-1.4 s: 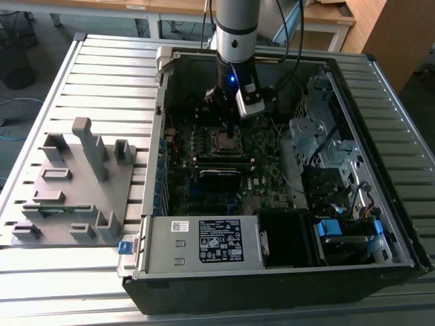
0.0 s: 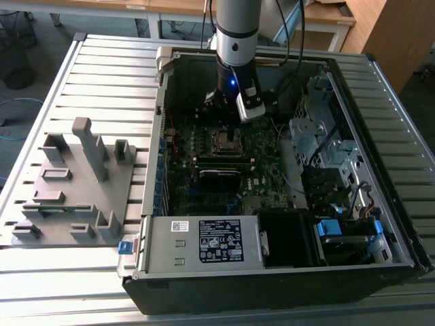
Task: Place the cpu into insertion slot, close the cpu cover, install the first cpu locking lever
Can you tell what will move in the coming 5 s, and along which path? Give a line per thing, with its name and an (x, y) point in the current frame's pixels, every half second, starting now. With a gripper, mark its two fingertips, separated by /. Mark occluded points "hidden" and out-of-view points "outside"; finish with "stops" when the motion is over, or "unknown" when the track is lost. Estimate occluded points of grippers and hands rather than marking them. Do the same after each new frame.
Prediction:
robot gripper: (229, 142)/(233, 141) (229, 143)/(233, 142) (228, 144)/(232, 143) (227, 145)/(231, 144) (225, 146)/(229, 145) (224, 147)/(228, 146) (223, 148)/(227, 147) (222, 149)/(226, 148) stops

